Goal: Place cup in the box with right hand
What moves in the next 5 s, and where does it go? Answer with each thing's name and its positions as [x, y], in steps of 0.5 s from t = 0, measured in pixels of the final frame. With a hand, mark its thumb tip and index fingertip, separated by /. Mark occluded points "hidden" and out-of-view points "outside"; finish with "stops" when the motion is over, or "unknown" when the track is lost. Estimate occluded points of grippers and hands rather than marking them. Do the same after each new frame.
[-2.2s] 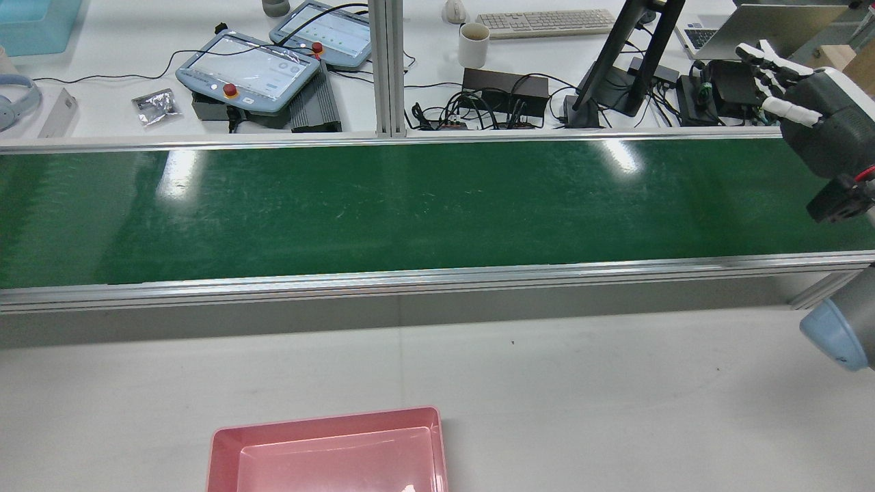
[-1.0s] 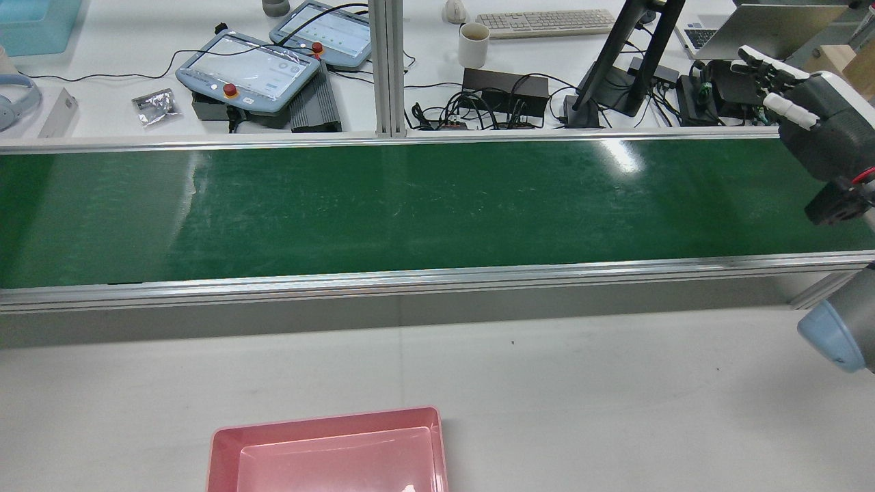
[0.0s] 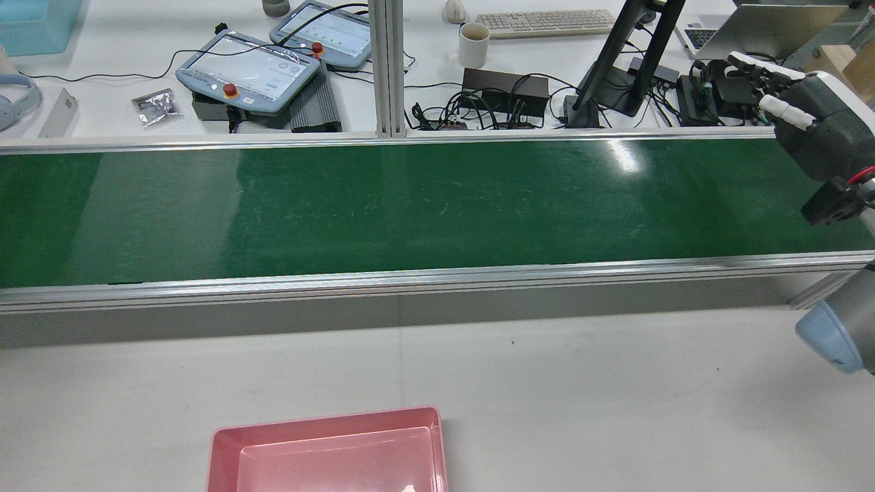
light blue cup: hidden hidden hidden hidden hidden [11, 183] [21, 182] [46, 181] [76, 180] [102, 179] [126, 179]
right robot hand: [760, 101]/[729, 56] [761, 98]/[728, 56] [762, 97]/[727, 55] [759, 104]/[726, 54] [758, 105]/[727, 54] [758, 104]/[728, 56] [759, 101]/[729, 55] [756, 102]/[726, 55] [746, 106]/[725, 53] [734, 109]/[727, 50] [732, 111]/[728, 46]

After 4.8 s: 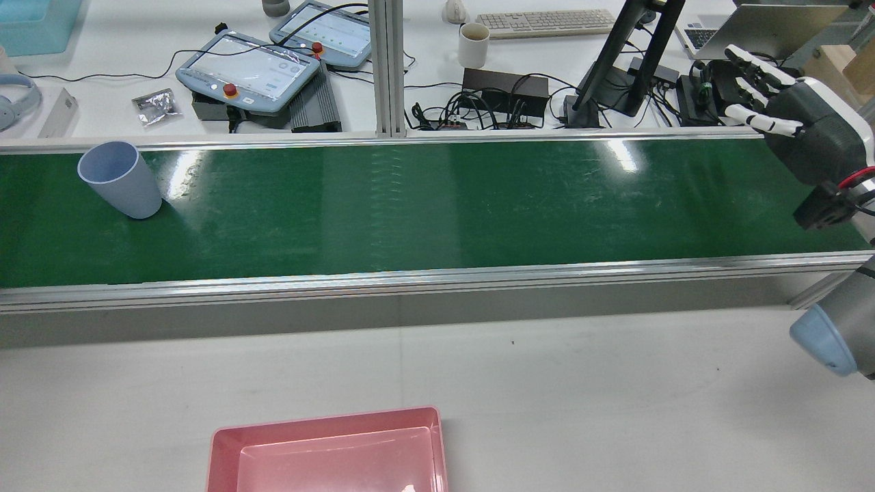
light blue cup: [120, 179] [138, 178] [177, 176] [199, 176] [224, 175] [259, 174] [282, 173] [299, 173] [332, 171] [362, 170] [385, 169]
right robot hand: [726, 111]/[727, 48] [745, 111]/[731, 43] [749, 103]/[729, 44] [754, 99]/[724, 51] [756, 97]/[720, 56] [751, 99]/[719, 55] [751, 100]/[718, 55] [747, 102]/[715, 56] [728, 112]/[700, 61] [698, 132]/[674, 68] [672, 144]/[649, 75]

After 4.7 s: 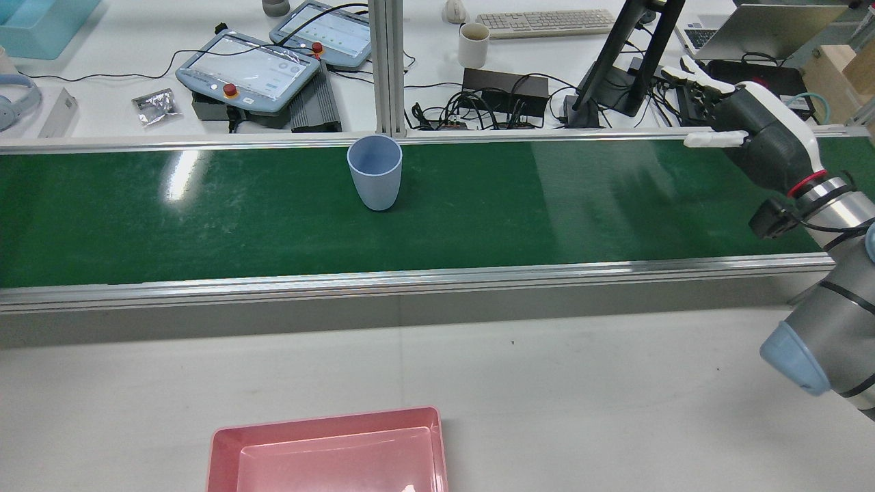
light blue cup: [375, 169] [393, 169] [417, 169] [448, 168] [480, 167] [501, 167] [521, 167] [551, 166] [577, 165] [588, 165] [601, 164]
right robot hand: [685, 141]/[662, 71] [660, 148]/[638, 79] [641, 145]/[623, 80] [631, 143]/[618, 74] [629, 150]/[616, 69] [627, 155]/[611, 69] [623, 158]/[607, 71] [607, 170]/[592, 93] [601, 179]/[584, 105] [601, 180]/[583, 105] [595, 173]/[582, 111]

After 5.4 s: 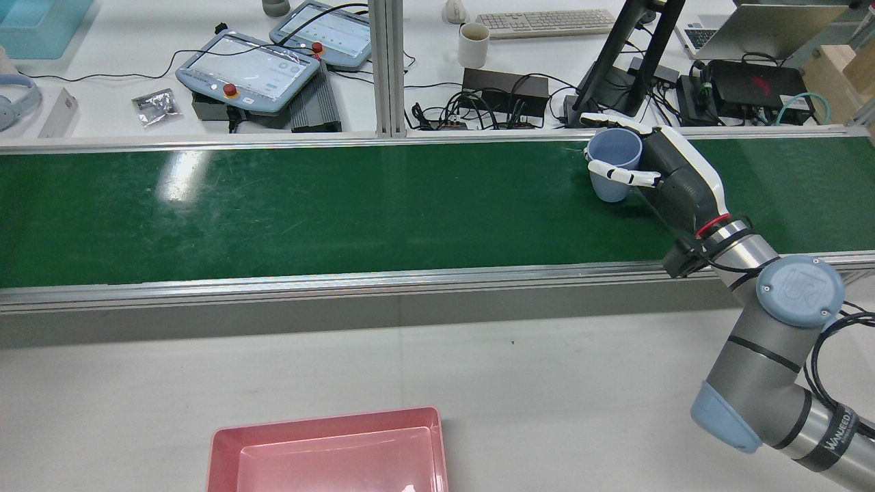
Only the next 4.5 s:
light blue cup: [614, 163] [595, 145] [468, 224] [427, 291] [418, 341] [409, 392] [401, 439] [393, 485] [386, 470] [385, 456]
right robot hand: [589, 165]/[581, 118] [571, 129]/[552, 83] [440, 220]/[408, 149] [392, 299]/[357, 223] [382, 357]/[348, 271] [371, 415]/[339, 319] [384, 443]/[336, 326] [408, 457]/[336, 315] [517, 223]/[469, 136] [699, 96]/[687, 35]

